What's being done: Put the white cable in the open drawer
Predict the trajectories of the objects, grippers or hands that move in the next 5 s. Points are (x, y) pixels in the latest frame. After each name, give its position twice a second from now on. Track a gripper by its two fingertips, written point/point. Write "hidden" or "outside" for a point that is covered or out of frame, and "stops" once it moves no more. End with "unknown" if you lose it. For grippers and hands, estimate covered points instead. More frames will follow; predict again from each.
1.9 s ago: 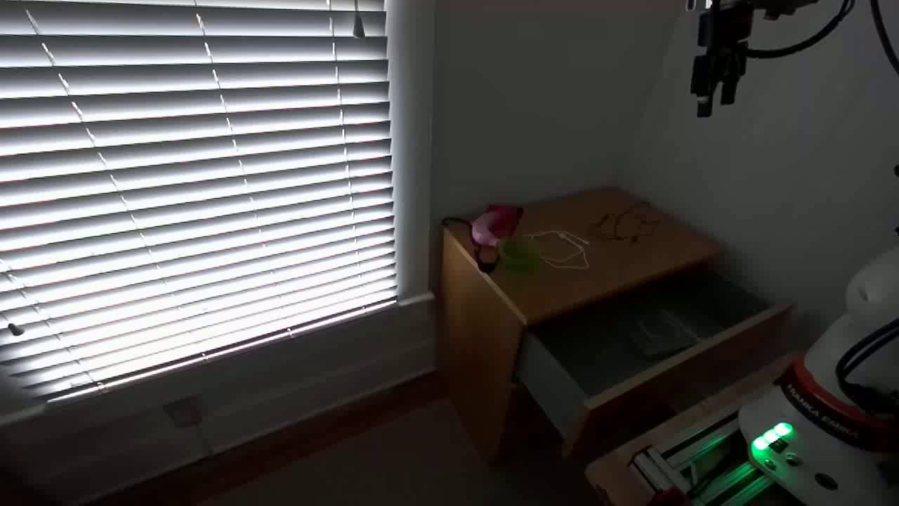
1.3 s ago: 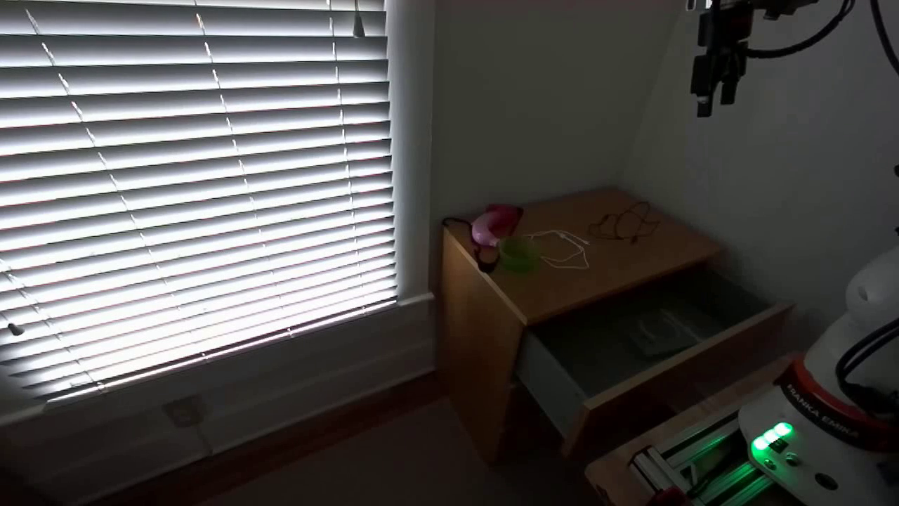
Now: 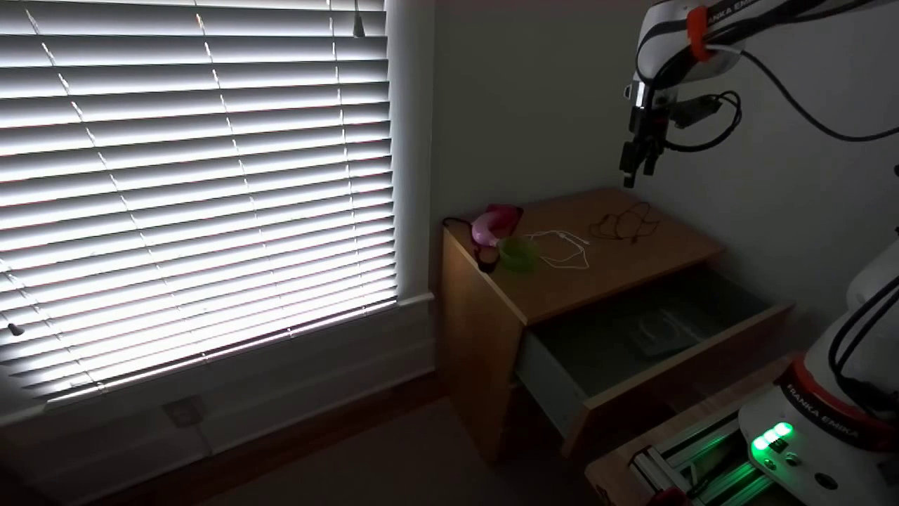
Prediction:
robot gripper: (628, 187)/(648, 174) (604, 209)/(624, 199) (599, 217)/(618, 207) (593, 221)/(612, 211) (579, 231)/(598, 220) (568, 237)/(587, 227) (565, 240)/(583, 231) (566, 241)/(578, 234) (567, 243)/(574, 238) (569, 243)/(574, 240) (581, 239)/(585, 237)

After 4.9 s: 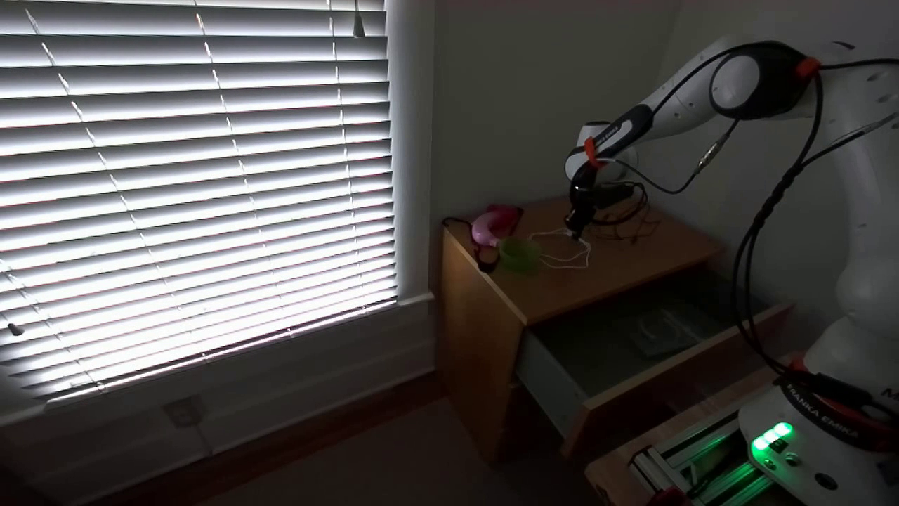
white cable: (562, 249) (607, 248) (651, 247) (689, 254) (702, 275) (696, 292) (690, 305) (688, 314) (684, 320) stops
robot gripper: (575, 240)/(579, 238) (621, 233)/(626, 230) (668, 226)/(673, 223) (708, 229)/(712, 227) (722, 252)/(727, 249) (716, 270)/(720, 267) (709, 283)/(714, 280) (707, 291)/(714, 287) (702, 296)/(716, 289) (691, 283)/(709, 274) (672, 247)/(692, 239)

